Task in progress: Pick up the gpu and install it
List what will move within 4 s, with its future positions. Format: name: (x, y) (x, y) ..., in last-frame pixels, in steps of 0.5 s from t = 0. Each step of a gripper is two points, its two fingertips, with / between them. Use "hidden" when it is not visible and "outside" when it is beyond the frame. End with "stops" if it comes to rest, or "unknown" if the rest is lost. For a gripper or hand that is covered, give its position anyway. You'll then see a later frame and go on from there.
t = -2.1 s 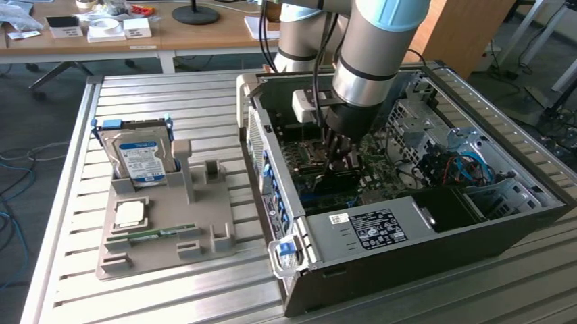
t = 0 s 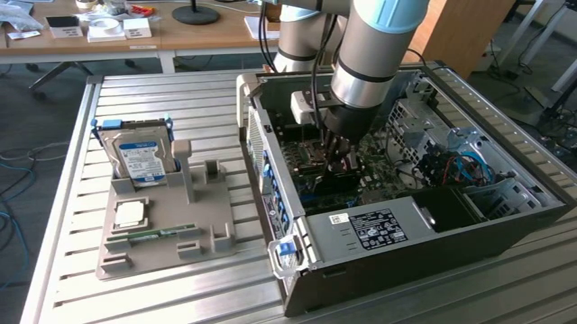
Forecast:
gripper: (327, 171)/(328, 172) (327, 171)/(327, 171) (327, 169)/(328, 169) (328, 167)/(328, 167) (329, 163)/(329, 164) (330, 160)/(330, 160) (331, 157)/(331, 157) stops

